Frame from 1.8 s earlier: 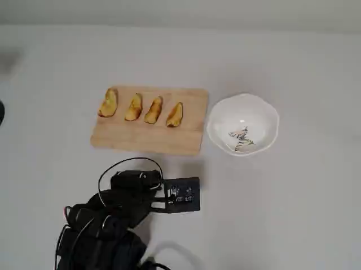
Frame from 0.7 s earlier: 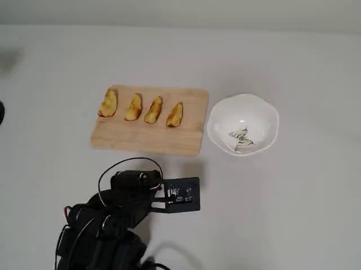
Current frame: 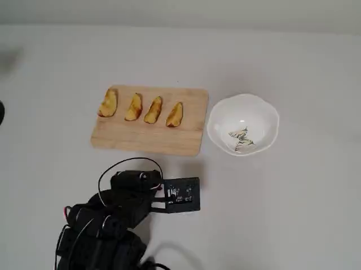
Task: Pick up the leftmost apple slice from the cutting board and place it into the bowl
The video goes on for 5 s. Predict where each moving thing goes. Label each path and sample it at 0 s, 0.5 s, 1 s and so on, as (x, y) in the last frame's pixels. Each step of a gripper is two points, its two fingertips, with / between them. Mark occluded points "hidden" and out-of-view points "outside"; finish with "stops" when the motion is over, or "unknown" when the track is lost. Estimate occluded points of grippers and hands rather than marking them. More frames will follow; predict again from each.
apple slice: (108, 103) (108, 103) (108, 103) (108, 103) (108, 103) (108, 103) (108, 103) (108, 103) (111, 102) (185, 89) (246, 100)
black robot gripper: (157, 188)/(157, 192) (131, 199)/(133, 201) (105, 210)/(108, 210) (90, 200)/(94, 198) (91, 157)/(96, 157) (93, 115)/(98, 116) (99, 88)/(110, 92) (104, 103)/(121, 108) (106, 106)/(118, 111) (180, 90)/(185, 99) (243, 99)/(243, 111)

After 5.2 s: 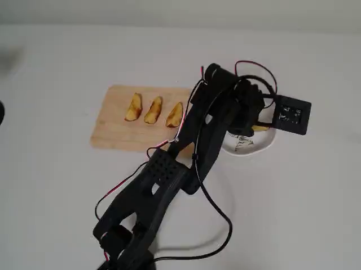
black robot gripper: (250, 120)/(248, 132) (244, 101)/(243, 114) (136, 52)/(139, 61) outside (109, 151)/(115, 155) (146, 185)/(147, 189) (150, 191)/(150, 195) stops

